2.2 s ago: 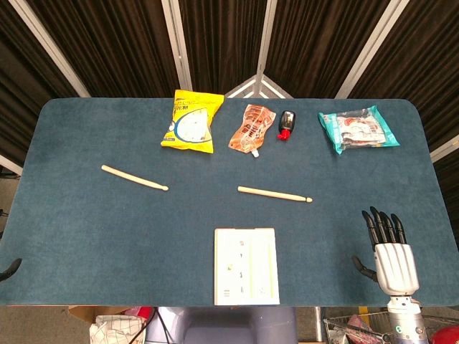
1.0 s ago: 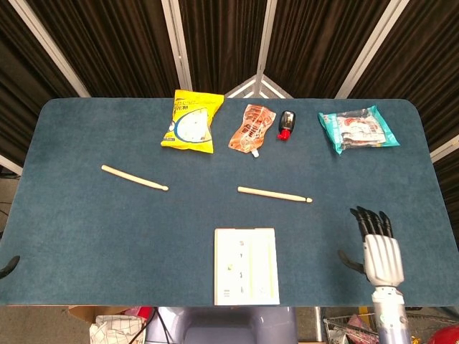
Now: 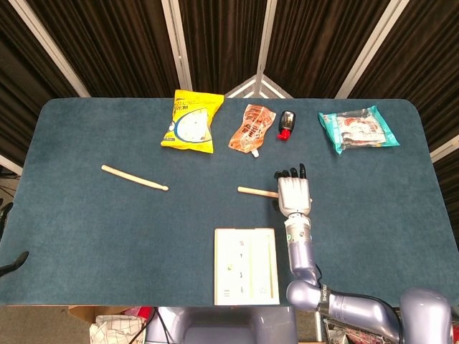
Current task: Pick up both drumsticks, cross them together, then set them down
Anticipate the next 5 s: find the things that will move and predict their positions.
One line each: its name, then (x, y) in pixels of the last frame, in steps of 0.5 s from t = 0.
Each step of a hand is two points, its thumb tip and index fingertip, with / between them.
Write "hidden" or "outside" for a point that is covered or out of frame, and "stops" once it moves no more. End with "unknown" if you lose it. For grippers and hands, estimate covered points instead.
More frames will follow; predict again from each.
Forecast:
wooden drumstick: (275, 194) (275, 194) (275, 194) (275, 194) (275, 196) (275, 195) (274, 194) (268, 196) (271, 187) (291, 173) (309, 162)
left robot hand: (27, 252)/(12, 203) (31, 249)/(16, 201) (31, 248)/(18, 199) (33, 248)/(20, 200) (34, 249)/(21, 201) (34, 249)/(21, 201) (34, 249)/(22, 201) (33, 248)/(20, 199) (32, 240)/(24, 192) (44, 218)/(48, 171) (64, 190)/(74, 149)
right robot hand: (274, 202)/(275, 176) (275, 201)/(273, 178) (275, 201)/(274, 180) (280, 202)/(279, 181) (282, 203)/(281, 184) (281, 202)/(280, 186) (280, 202)/(278, 187) (275, 203)/(273, 190) (278, 196)/(277, 183) (295, 182)/(297, 170) (310, 171)/(313, 158)

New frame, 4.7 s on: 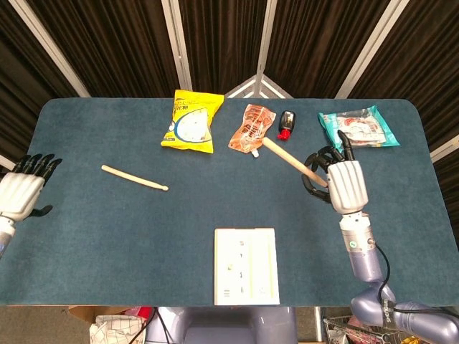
wooden drumstick: (135, 178) (135, 178) (135, 178) (135, 178) (134, 182) (132, 188) (132, 189) (132, 190) (132, 191) (130, 190) (128, 184)
wooden drumstick: (301, 168) (313, 158) (317, 157) (323, 159) (328, 161) (329, 162) (330, 162) (333, 161) stops
left robot hand: (52, 206)/(62, 160) (72, 179)/(82, 142) (107, 181)/(114, 158) (123, 186)/(127, 167) (127, 190)/(131, 175) (120, 192)/(124, 179) (118, 193)/(123, 180) (120, 194)/(125, 182) (121, 195)/(126, 183) (119, 194)/(124, 183) (117, 191)/(121, 179)
right robot hand: (304, 177)/(307, 164) (314, 167)/(317, 154) (317, 166)/(321, 153) (324, 169)/(328, 156) (329, 170)/(333, 157) (329, 171)/(334, 158) (330, 171)/(335, 158) (333, 171)/(338, 158) stops

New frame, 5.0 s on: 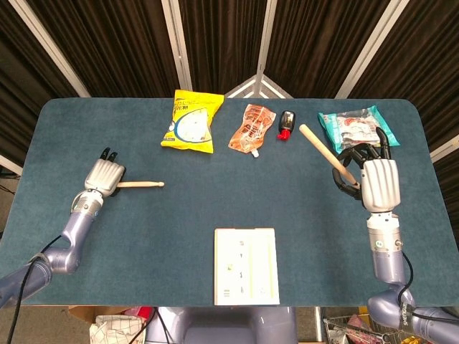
wooden drumstick: (128, 184) (131, 175) (131, 170) (135, 170) (159, 167) (185, 165) (198, 162) (199, 161) stops
wooden drumstick: (334, 161) (324, 152) (302, 139) (265, 129) (242, 135) (233, 140) (229, 143) (231, 143) (231, 144) (231, 144) (237, 144)
left robot hand: (117, 191)/(121, 179) (122, 182)/(125, 170) (127, 176)/(127, 165) (136, 176)/(133, 165) (160, 172)/(156, 162) (182, 171)/(178, 161) (195, 169)/(189, 159) (199, 167)/(193, 158) stops
right robot hand: (334, 171)/(339, 158) (326, 162)/(330, 149) (306, 149)/(309, 136) (274, 139)/(274, 124) (254, 144)/(252, 129) (246, 149)/(244, 134) (242, 152)/(241, 137) (244, 152)/(243, 137) (245, 153)/(244, 138) (245, 154)/(244, 139) (251, 153)/(250, 139)

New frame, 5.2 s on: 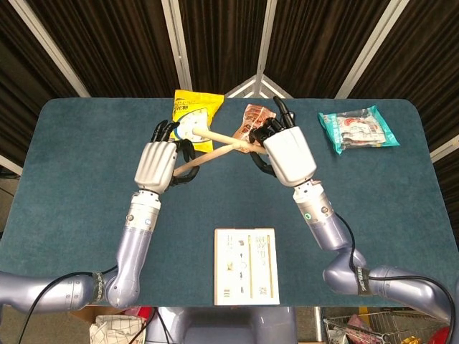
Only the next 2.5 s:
wooden drumstick: (200, 160) (148, 162) (134, 173) (140, 184) (140, 186) (139, 189)
wooden drumstick: (240, 143) (276, 148) (271, 178) (268, 185) stops
left robot hand: (198, 167)/(191, 158) (143, 169)/(139, 159) (126, 180)/(124, 169) (129, 191)/(131, 179) (130, 193)/(135, 177) (119, 203)/(126, 161)
right robot hand: (253, 153)/(252, 138) (287, 158)/(288, 145) (283, 184)/(278, 173) (277, 190)/(271, 178) (278, 192)/(271, 176) (288, 189)/(282, 156)

